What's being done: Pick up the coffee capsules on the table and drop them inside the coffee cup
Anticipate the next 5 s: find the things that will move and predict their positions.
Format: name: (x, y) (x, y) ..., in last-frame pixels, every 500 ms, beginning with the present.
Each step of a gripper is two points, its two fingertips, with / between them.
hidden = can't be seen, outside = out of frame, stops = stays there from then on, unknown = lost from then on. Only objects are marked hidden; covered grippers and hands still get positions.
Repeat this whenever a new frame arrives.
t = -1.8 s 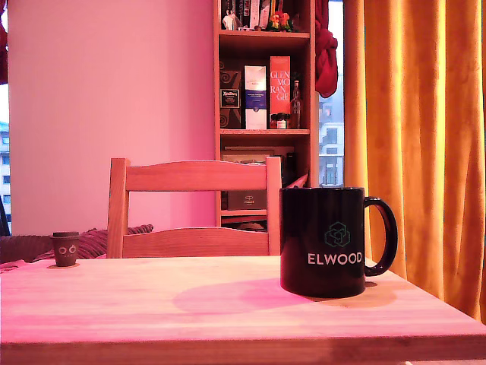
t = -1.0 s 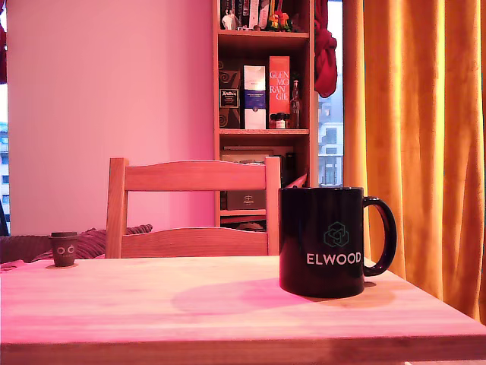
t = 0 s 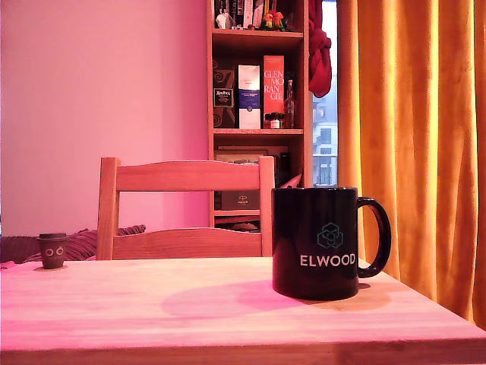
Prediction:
dark coffee capsule: (53, 250) (53, 250) (53, 250) (53, 250) (53, 250) (53, 250) (53, 250) (53, 250) (55, 248) (57, 246) (60, 219)
gripper: outside outside outside outside/(13, 216) outside/(30, 222) outside/(37, 233) (21, 241)/(61, 237) (44, 245)/(81, 243) (50, 251)/(86, 249) (63, 254)/(76, 254) (76, 224)/(88, 223)

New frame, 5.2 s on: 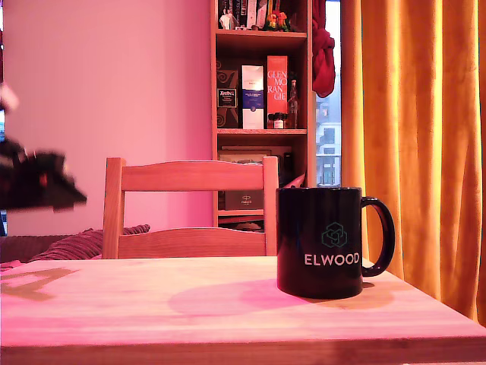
dark coffee capsule: (62, 193) (52, 130) (106, 118) (179, 100) (210, 89) (203, 106) (237, 82) (285, 119) (311, 135) (311, 137) (309, 141)
gripper: (76, 203)/(87, 201) (68, 141)/(80, 138) (123, 131)/(133, 126) (195, 116)/(206, 108) (226, 108)/(237, 98) (220, 124)/(231, 115) (253, 105)/(265, 96) (298, 137)/(312, 130) (323, 157)/(338, 151) (324, 158)/(339, 153) (322, 163)/(337, 157)

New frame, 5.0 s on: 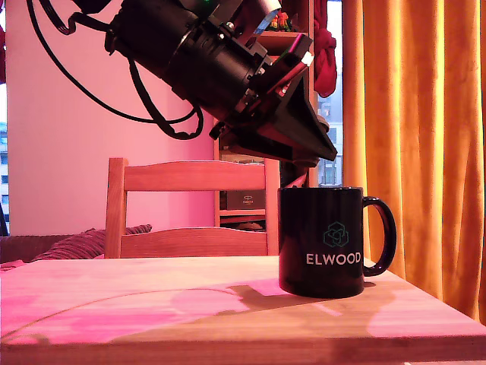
gripper: (322, 163)/(337, 157) (321, 161)/(341, 154) (309, 162)/(348, 149) (306, 148)/(323, 140) (277, 94)/(277, 93) (219, 148)/(219, 148) (195, 131)/(195, 130) (215, 120)/(215, 120) (211, 128)/(211, 128) (199, 133)/(200, 133) (188, 142)/(209, 132)

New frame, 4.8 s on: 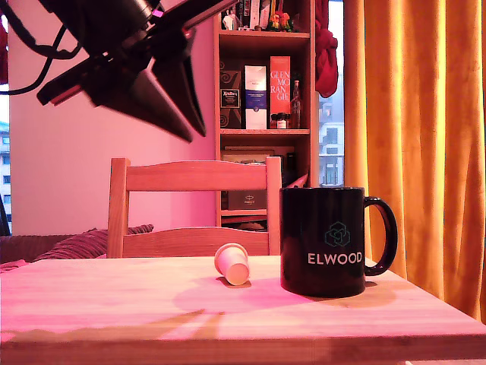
pale coffee capsule: (232, 264) (232, 264) (232, 264) (232, 264) (232, 264) (227, 264) (230, 265) (226, 220) (228, 159) (263, 107) (296, 107)
gripper: (197, 135)/(201, 133) (191, 193)/(239, 177) (209, 232)/(258, 219) (207, 249)/(254, 234) (207, 271)/(254, 258) (210, 277)/(250, 268) (220, 276)/(240, 272) (210, 240)/(229, 239) (214, 167)/(231, 163) (256, 111)/(272, 102) (290, 116)/(307, 106)

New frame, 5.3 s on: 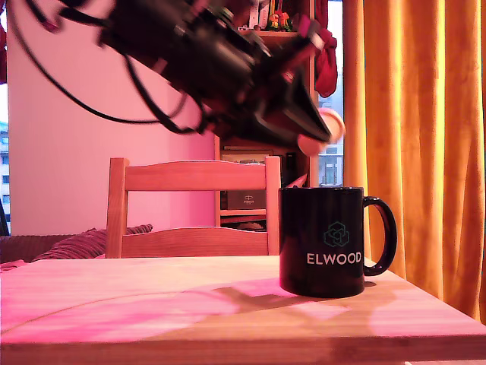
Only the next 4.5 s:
pale coffee capsule: (321, 132) (323, 155) (323, 155) hidden hidden hidden hidden hidden hidden hidden
gripper: (314, 147)/(332, 139) (315, 168)/(334, 161) (315, 169)/(333, 163) (294, 186)/(337, 174) (301, 172)/(327, 163) (292, 103)/(293, 103) (211, 107)/(211, 107) (108, 113)/(108, 113) (39, 108)/(40, 108) outside

